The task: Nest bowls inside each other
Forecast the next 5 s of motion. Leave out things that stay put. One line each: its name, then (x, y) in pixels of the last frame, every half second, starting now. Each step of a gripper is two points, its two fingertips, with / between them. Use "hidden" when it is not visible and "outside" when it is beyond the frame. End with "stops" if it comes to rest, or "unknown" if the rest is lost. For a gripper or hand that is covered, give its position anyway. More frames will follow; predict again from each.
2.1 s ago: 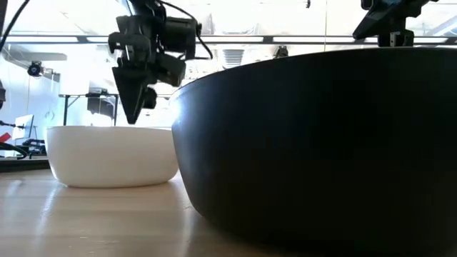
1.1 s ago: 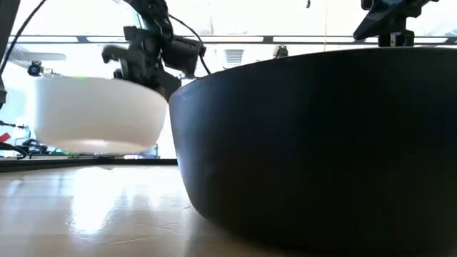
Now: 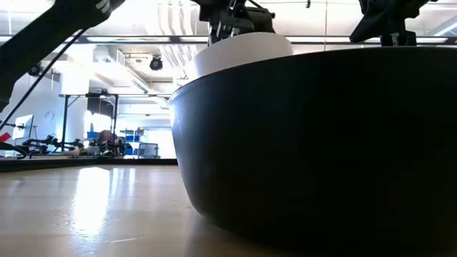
robot's left gripper: (222, 95)/(222, 95) (228, 115)/(228, 115) (219, 123)/(219, 123) (217, 121)/(221, 115) (213, 79)/(216, 70) (190, 47)/(191, 37) (153, 50)/(156, 37) (161, 45)/(163, 32) (165, 58)/(167, 46) (157, 51)/(158, 39) (136, 19)/(134, 5)
robot's right gripper: (343, 47)/(343, 47) (343, 47)/(343, 47) (344, 47)/(344, 47) (344, 47)/(344, 47) (306, 22)/(306, 22) (254, 69)/(254, 69) (245, 90)/(245, 90) (246, 84)/(246, 84) (244, 88)/(245, 89) (234, 120)/(234, 121) (224, 145)/(226, 144)

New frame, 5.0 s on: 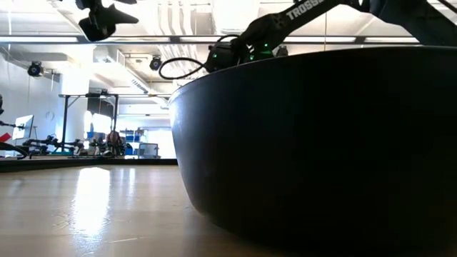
white bowl: hidden hidden hidden (236, 51) (239, 61) (235, 86) (234, 90) (233, 89) (233, 89) hidden hidden
robot's left gripper: (136, 19)/(134, 5) (136, 21)/(135, 7) (145, 20)/(145, 7) outside outside outside outside outside outside stops
robot's right gripper: (224, 145)/(226, 144) (234, 143)/(234, 143) (235, 57)/(235, 57) (230, 33)/(230, 33) (238, 49)/(238, 49) (236, 87)/(236, 87) (235, 52)/(233, 57) (207, 21)/(207, 22) (204, 62)/(204, 62) (217, 68)/(217, 68) (214, 84)/(214, 84)

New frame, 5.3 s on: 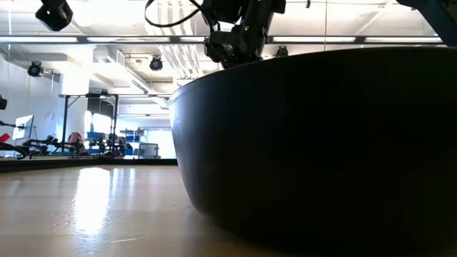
robot's left gripper: outside outside outside outside outside outside (107, 2)/outside (126, 3)/outside (136, 4)/outside (142, 3)/outside (151, 2)/outside
robot's right gripper: (224, 104)/(224, 104) (228, 109)/(228, 109) (234, 118)/(234, 118) (249, 132)/(249, 132) (255, 131)/(255, 131) (291, 110)/(293, 111) (324, 126)/(333, 127) (323, 145)/(329, 146) (321, 156)/(323, 156) (308, 124)/(308, 124) (291, 75)/(291, 75)

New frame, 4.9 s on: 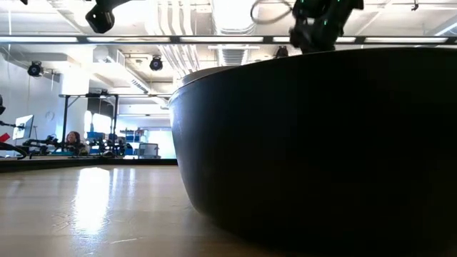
white bowl: hidden hidden (251, 26) (248, 24) (244, 22) (238, 25) (242, 30) (241, 63) (241, 69) (240, 73) (242, 85)
robot's left gripper: (149, 1)/outside outside outside outside (102, 10)/outside outside outside outside outside stops
robot's right gripper: (294, 85)/(294, 85) (280, 49)/(280, 49) outside outside outside outside (225, 1)/(225, 1) (224, 47)/(224, 47) (228, 57)/(228, 58) (197, 10)/(202, 21) (212, 58)/(212, 58)

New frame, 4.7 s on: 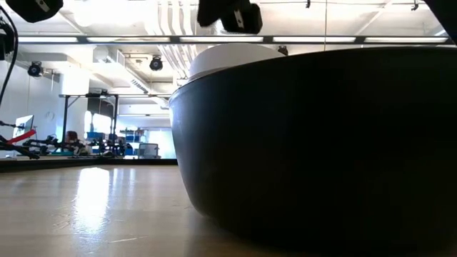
white bowl: (240, 74) (242, 86) (243, 88) (243, 88) (243, 88) (243, 88) (243, 88) (243, 88) (243, 88) hidden hidden
white bowl: hidden hidden hidden hidden hidden hidden hidden (75, 2) (195, 10) (241, 49) (251, 60)
robot's left gripper: outside outside outside outside outside outside outside outside (186, 47)/(186, 47) (215, 92)/(215, 92) (223, 90)/(223, 90)
robot's right gripper: (198, 25)/(199, 26) (212, 59)/(212, 59) (197, 23)/(197, 23) (250, 28)/(250, 28) (254, 5)/(254, 5) outside outside (354, 18)/(354, 18) (361, 44)/(361, 44) (368, 45)/(368, 45) (368, 44)/(368, 44)

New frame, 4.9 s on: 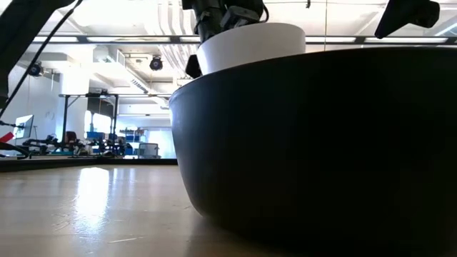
white bowl: (252, 58) (248, 71) (243, 84) (241, 89) (241, 89) (241, 85) (241, 77) (241, 84) stops
robot's left gripper: (225, 89)/(225, 89) (221, 106)/(221, 106) (217, 99)/(223, 91) (210, 86)/(220, 75) (187, 35)/(195, 24) (133, 33)/(140, 16) (117, 21)/(119, 0) (129, 36)/(129, 13) (128, 30)/(127, 5) (128, 34)/(126, 9) (125, 32)/(122, 6)
robot's right gripper: (368, 44)/(368, 44) (366, 42)/(366, 42) (363, 37)/(363, 37) outside (237, 33)/(237, 33) (201, 91)/(201, 91) (221, 27)/(221, 27) (247, 65)/(247, 65) (257, 34)/(257, 34) outside outside

